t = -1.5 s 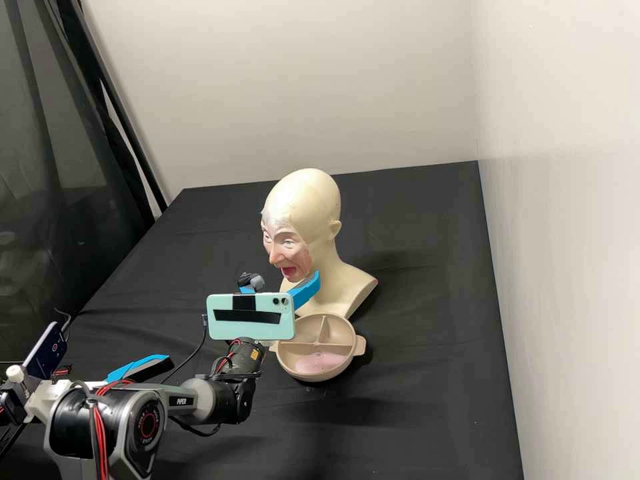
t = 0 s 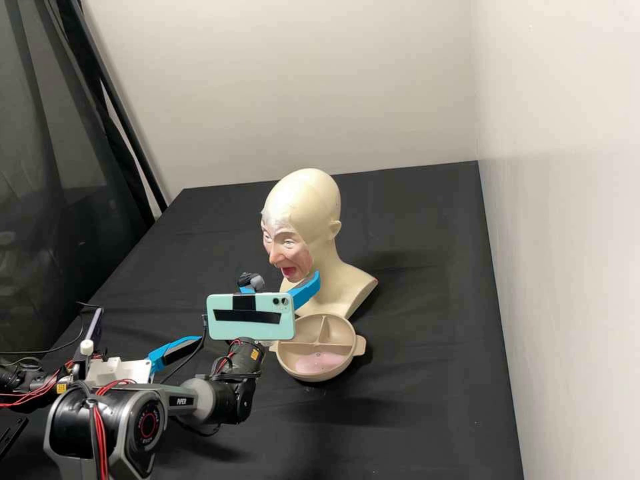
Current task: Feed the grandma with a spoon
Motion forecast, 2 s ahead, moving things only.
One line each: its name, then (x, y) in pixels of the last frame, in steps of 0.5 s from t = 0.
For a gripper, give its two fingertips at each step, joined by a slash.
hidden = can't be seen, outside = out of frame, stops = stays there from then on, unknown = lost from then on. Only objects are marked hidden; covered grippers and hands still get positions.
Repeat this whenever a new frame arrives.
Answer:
left gripper: (202, 339)/(194, 396) (205, 331)/(204, 389) (206, 331)/(206, 389) stops
right gripper: (248, 277)/(318, 272) (248, 277)/(318, 272) (256, 285)/(324, 282) (264, 292)/(329, 292) (271, 299)/(334, 300)

